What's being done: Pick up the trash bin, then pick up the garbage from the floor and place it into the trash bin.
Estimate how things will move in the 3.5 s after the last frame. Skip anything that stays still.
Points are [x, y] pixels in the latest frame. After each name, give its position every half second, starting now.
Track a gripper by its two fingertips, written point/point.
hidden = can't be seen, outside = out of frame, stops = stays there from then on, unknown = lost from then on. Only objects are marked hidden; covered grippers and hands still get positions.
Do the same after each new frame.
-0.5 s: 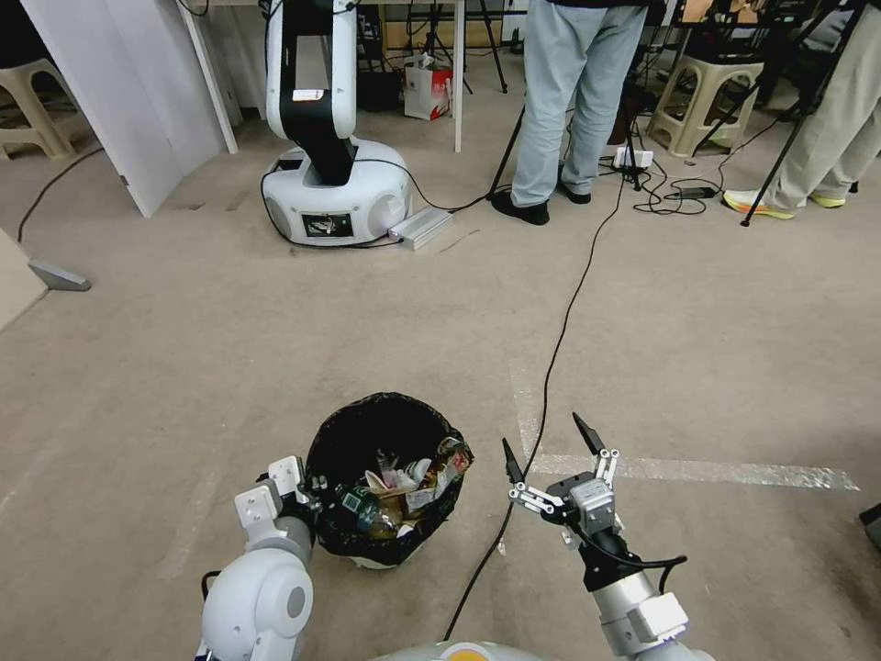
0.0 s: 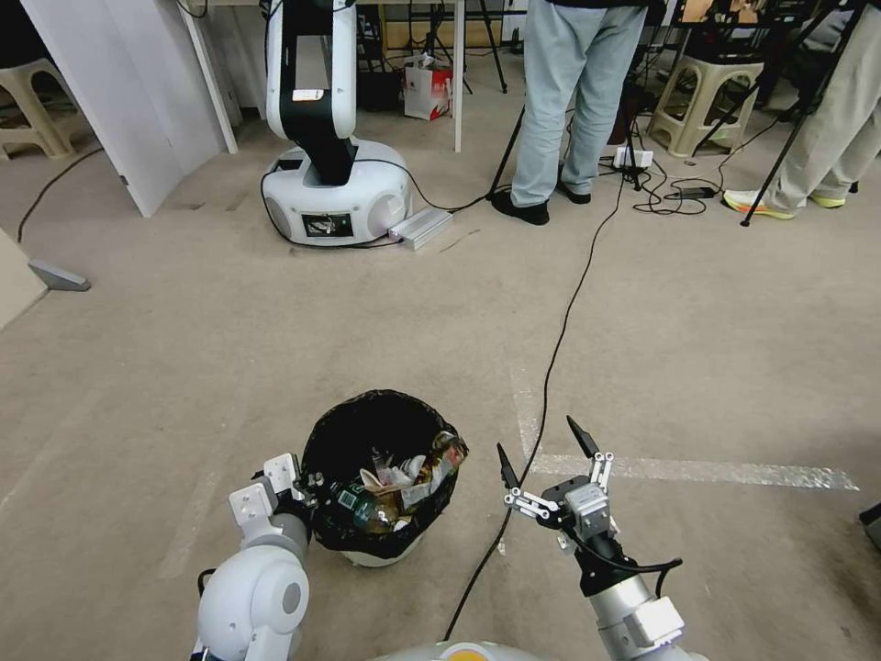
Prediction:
robot's left gripper: [309, 469]/[318, 466] [294, 471]/[332, 455] [280, 466]/[339, 443] [262, 437]/[336, 433] [265, 443]/[341, 442] stops
robot's right gripper: [566, 421]/[500, 448] [564, 425]/[498, 453] [563, 423]/[497, 452] [613, 391]/[538, 398] stops

